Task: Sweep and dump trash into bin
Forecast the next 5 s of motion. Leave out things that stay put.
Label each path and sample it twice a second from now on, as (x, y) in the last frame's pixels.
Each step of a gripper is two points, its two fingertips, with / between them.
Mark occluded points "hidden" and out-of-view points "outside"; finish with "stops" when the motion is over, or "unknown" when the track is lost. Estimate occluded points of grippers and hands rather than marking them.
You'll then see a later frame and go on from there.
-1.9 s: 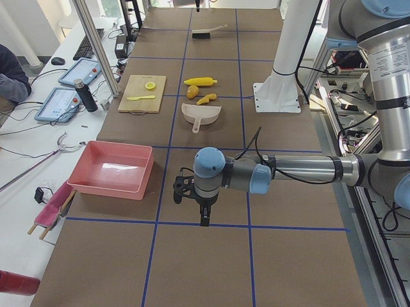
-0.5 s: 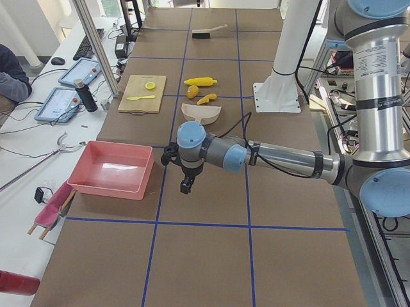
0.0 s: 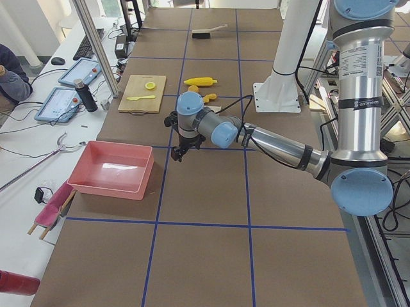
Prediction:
robot's left gripper: (180, 159)/(197, 149) (183, 141)/(201, 135) (184, 131)/(202, 126) (186, 131)/(203, 126) (185, 124)/(202, 121) (189, 123)/(206, 122) (190, 123)/(206, 124) (190, 122)/(207, 123) (189, 125)/(205, 125) stops
robot's right gripper: (197, 11)/(198, 6) (196, 19)/(198, 14) (212, 29)/(212, 25) (223, 33)/(221, 28) (225, 36)/(223, 30) (226, 36)/(224, 31) (224, 35)/(223, 30) (220, 34)/(219, 29) (219, 34)/(218, 30) (218, 34)/(217, 32) (214, 32)/(214, 30)

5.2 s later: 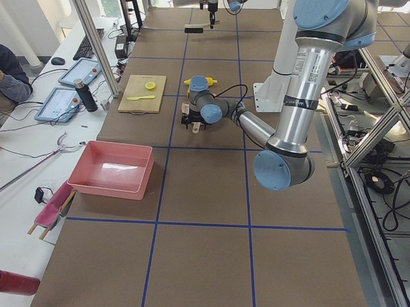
hand brush with black bristles: (199, 28) (190, 30) (182, 33) (187, 49) (193, 59) (199, 66) (203, 73) (201, 79) (200, 84) (203, 90) (205, 95)
yellow corn cob: (200, 81) (200, 81) (200, 81) (200, 81) (200, 81) (200, 81) (200, 82) (199, 87) (199, 91) (201, 98) (202, 103)
brown toy potato: (192, 91) (192, 91) (192, 91) (192, 91) (192, 91) (192, 91) (192, 92) (191, 94) (190, 97) (189, 103) (189, 108)
robot's left gripper: (188, 127)/(204, 128) (188, 128)/(204, 129) (188, 129)/(204, 129) (188, 128)/(204, 129) (188, 129)/(204, 129) (189, 130)/(205, 130) (189, 131)/(205, 132) (189, 132)/(206, 132) (189, 132)/(206, 133) stops
robot's right gripper: (211, 31)/(211, 29) (201, 26)/(200, 25) (197, 35)/(197, 33) (202, 51)/(201, 49) (207, 65)/(206, 62) (215, 72)/(214, 70) (218, 76)/(218, 74) (216, 82)/(216, 80) (215, 88)/(215, 86) (217, 95)/(217, 93) (221, 103)/(221, 101)

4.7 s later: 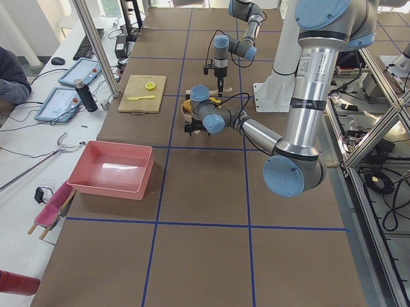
beige dustpan: (201, 115) (201, 115) (201, 115) (200, 115) (200, 115) (199, 115) (197, 116) (195, 116) stops
hand brush with black bristles: (204, 93) (206, 97) (209, 101) (209, 101) (208, 97) (205, 84) (201, 68) (196, 51) (195, 43) (194, 35) (193, 27)
yellow corn cob: (202, 101) (202, 104) (201, 107) (201, 109) (200, 108) (198, 108) (196, 108) (194, 107) stops
robot's left gripper: (191, 135)/(208, 135) (191, 134)/(207, 134) (190, 134)/(207, 133) (190, 133)/(206, 133) (188, 131)/(204, 131) (187, 129)/(203, 130) (193, 131)/(199, 131) (196, 131)/(197, 132) (197, 131)/(197, 131) (199, 129)/(199, 129) (198, 127)/(199, 127)
robot's right gripper: (219, 98)/(219, 96) (222, 106)/(222, 104) (224, 107)/(224, 106) (224, 107)/(225, 106) (224, 101)/(224, 99) (224, 98)/(224, 96) (220, 80)/(221, 79) (214, 57)/(214, 56) (207, 48)/(207, 47) (204, 38)/(204, 36) (209, 30)/(208, 28)

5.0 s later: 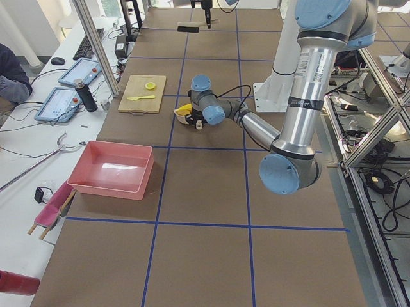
beige dustpan: (192, 116) (190, 115) (188, 114) (185, 113) (165, 128) (144, 143) (130, 155) (129, 157) (129, 159) (136, 151) (163, 122)
hand brush with black bristles: (193, 26) (196, 28) (199, 30) (202, 31) (203, 32) (204, 33) stops
yellow corn cob: (192, 107) (189, 105) (186, 104) (184, 103) (161, 117) (139, 132) (120, 145) (110, 153) (100, 162) (93, 168) (93, 168)
brown toy potato: (183, 113) (181, 111) (180, 110) (178, 109) (157, 125) (136, 141) (121, 154) (122, 164) (124, 173) (124, 179) (124, 179)
toy ginger root: hidden hidden hidden hidden hidden hidden (141, 143) (141, 155) (140, 167) (140, 176) (140, 176)
robot's left gripper: (198, 127)/(199, 127) (198, 126)/(199, 126) (198, 123)/(199, 123) (195, 121)/(196, 121) (176, 126)/(176, 125) (158, 137)/(159, 137) (156, 156)/(157, 155) (152, 158)/(152, 158) (151, 155)/(151, 154) (149, 143)/(150, 143) (165, 124)/(165, 124)
robot's right gripper: (209, 30)/(209, 28) (214, 30)/(214, 28) (215, 33)/(215, 31) (216, 34)/(215, 33) (217, 36)/(217, 34) (218, 36)/(218, 35) (218, 37)/(218, 35) (218, 37)/(218, 36) (218, 38)/(218, 36) (218, 38)/(217, 33) (211, 33)/(210, 29)

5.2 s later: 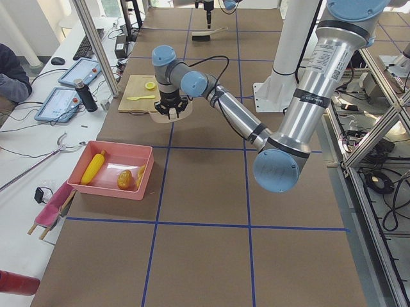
beige dustpan: (171, 113) (184, 111) (196, 108) (202, 108) (203, 109) stops
robot's left gripper: (173, 118)/(173, 118) (189, 108)/(190, 108) (194, 110)/(194, 110) (197, 113)/(198, 113) (195, 113)/(201, 113) (180, 113)/(197, 114) (156, 151)/(174, 142) (155, 194)/(163, 175) (158, 209)/(163, 188) (161, 208)/(165, 187) (161, 207)/(165, 186)
robot's right gripper: (209, 30)/(208, 26) (203, 21)/(203, 16) (200, 17)/(202, 11) (197, 13)/(199, 7) (200, 11)/(200, 5) (199, 11)/(199, 6) stops

